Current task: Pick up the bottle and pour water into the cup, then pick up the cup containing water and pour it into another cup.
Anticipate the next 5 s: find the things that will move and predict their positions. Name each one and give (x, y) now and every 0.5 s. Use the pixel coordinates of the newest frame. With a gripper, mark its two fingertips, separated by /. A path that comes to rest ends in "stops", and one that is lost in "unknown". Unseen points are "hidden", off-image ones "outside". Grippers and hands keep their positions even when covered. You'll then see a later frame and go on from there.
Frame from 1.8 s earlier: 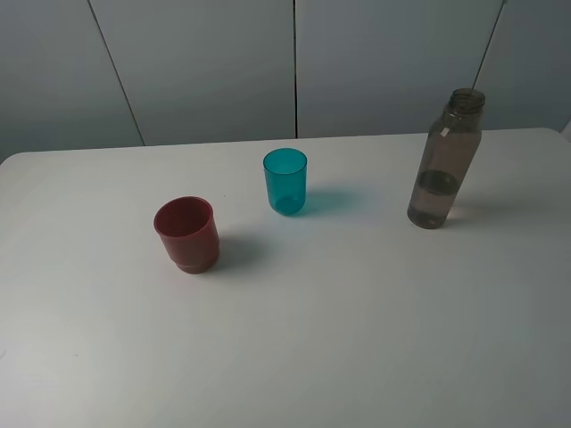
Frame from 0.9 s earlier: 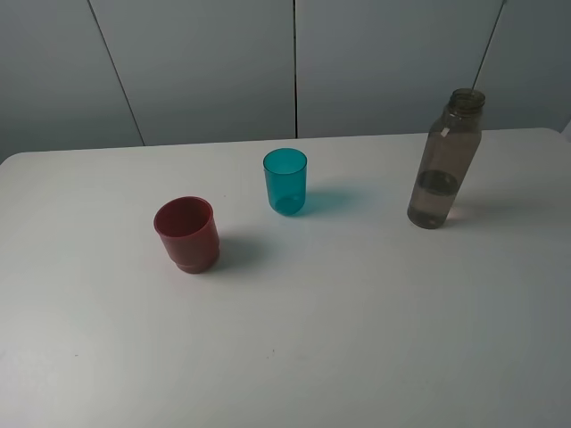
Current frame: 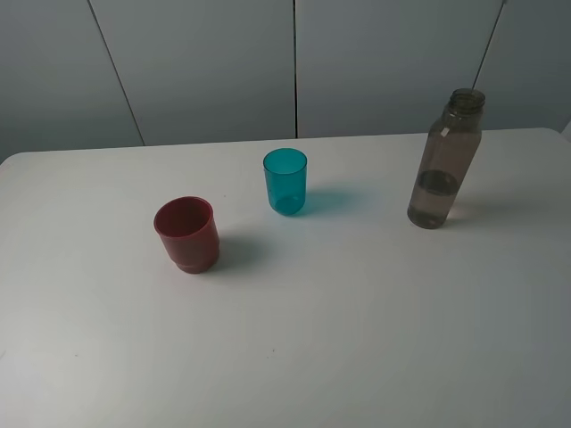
black robot gripper: outside outside outside (545, 103)/(569, 96) (483, 151)/(519, 142) (430, 205)/(473, 194) (427, 206)/(473, 198) (417, 208)/(469, 202) (408, 194)/(467, 191) (406, 182)/(466, 181) (403, 179)/(465, 178)

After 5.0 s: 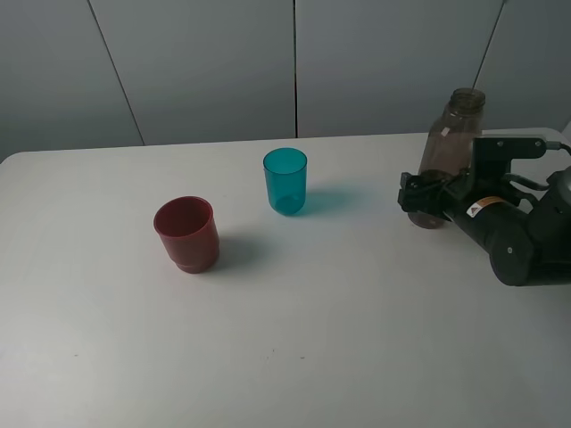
smoky transparent bottle: (446, 160) (446, 160) (446, 160) (448, 160) (447, 143) (426, 104) (386, 86) (360, 101) (352, 110) (351, 112) (351, 116)
black robot gripper: (403, 179)/(465, 178) (403, 174)/(465, 174) (403, 171)/(466, 171) (409, 170)/(464, 170) (411, 156)/(461, 156) (391, 124)/(440, 119) (357, 109)/(404, 99) (340, 127)/(382, 105) (345, 136)/(376, 105) (353, 138)/(373, 99) (357, 139)/(368, 93)

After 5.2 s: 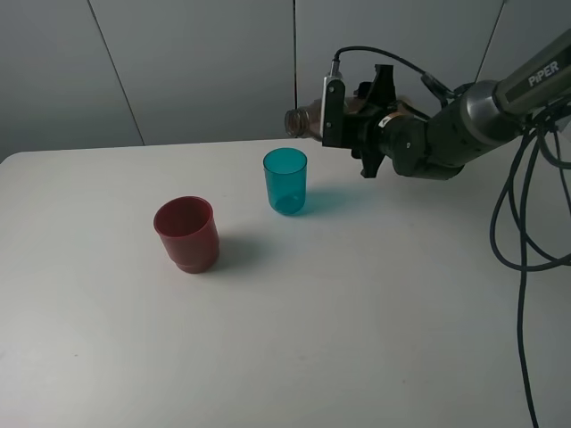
smoky transparent bottle: (352, 118) (353, 116) (355, 114) (355, 112) (356, 111) (355, 108) (352, 105) (348, 103) (342, 99) (339, 98) (337, 95)
black robot gripper: (359, 139)/(366, 90) (364, 137)/(362, 89) (369, 135)/(358, 88) (371, 132)/(357, 85) (373, 131)/(356, 85) (372, 128)/(354, 83) (371, 123)/(350, 80) (367, 120)/(343, 79) (362, 115)/(336, 75) (359, 114)/(333, 73) (352, 114)/(337, 72)

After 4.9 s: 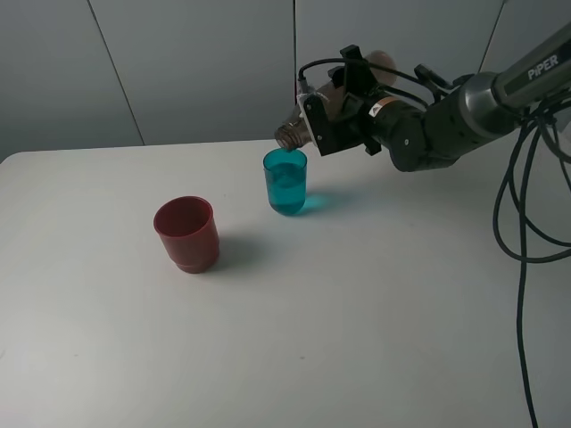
smoky transparent bottle: (338, 100) (332, 72) (379, 53) (407, 94) (418, 109) (419, 115) stops
black robot gripper: (356, 116)/(333, 72) (330, 104)/(358, 69) (351, 74)/(397, 69) (380, 111)/(424, 109) (390, 123)/(433, 122) (391, 128)/(434, 127) (386, 132)/(440, 131) (405, 154)/(458, 148) (421, 179)/(477, 170) (378, 195)/(436, 184) (362, 201)/(420, 186)

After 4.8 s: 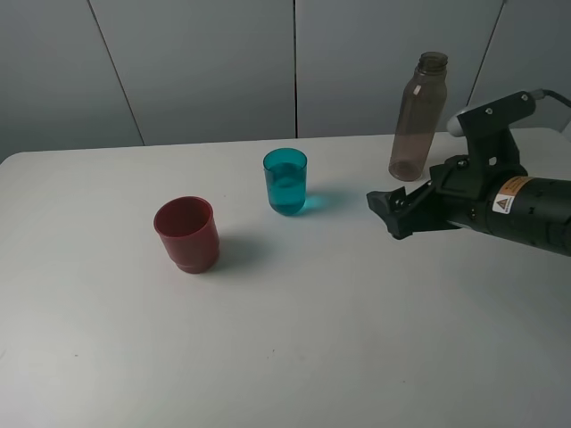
black robot gripper: (368, 198)/(426, 184) (352, 206)/(409, 188) (315, 208)/(369, 187) (279, 209)/(329, 187) (269, 206)/(318, 184) (266, 202)/(315, 181) (264, 196)/(311, 176) (261, 191)/(309, 171) (260, 189)/(307, 170) (257, 187)/(304, 168) (254, 185)/(301, 166)

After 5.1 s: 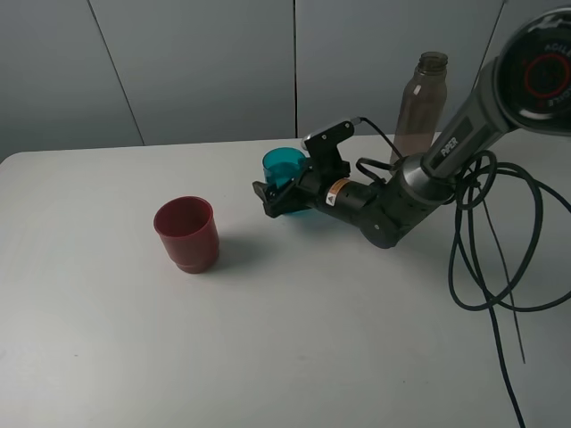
teal transparent cup: (285, 181) (285, 181) (285, 181) (285, 181) (282, 155) (251, 136) (225, 122) (211, 128) (197, 133) (197, 136) (201, 143)
black robot gripper: (253, 185)/(301, 166) (251, 185)/(298, 166) (250, 184)/(297, 165) (256, 181)/(295, 168) (254, 157)/(294, 144) (224, 145)/(262, 125) (200, 139)/(235, 110) (188, 150)/(220, 114) (176, 157)/(206, 119) (178, 159)/(205, 121) (187, 167)/(205, 125)

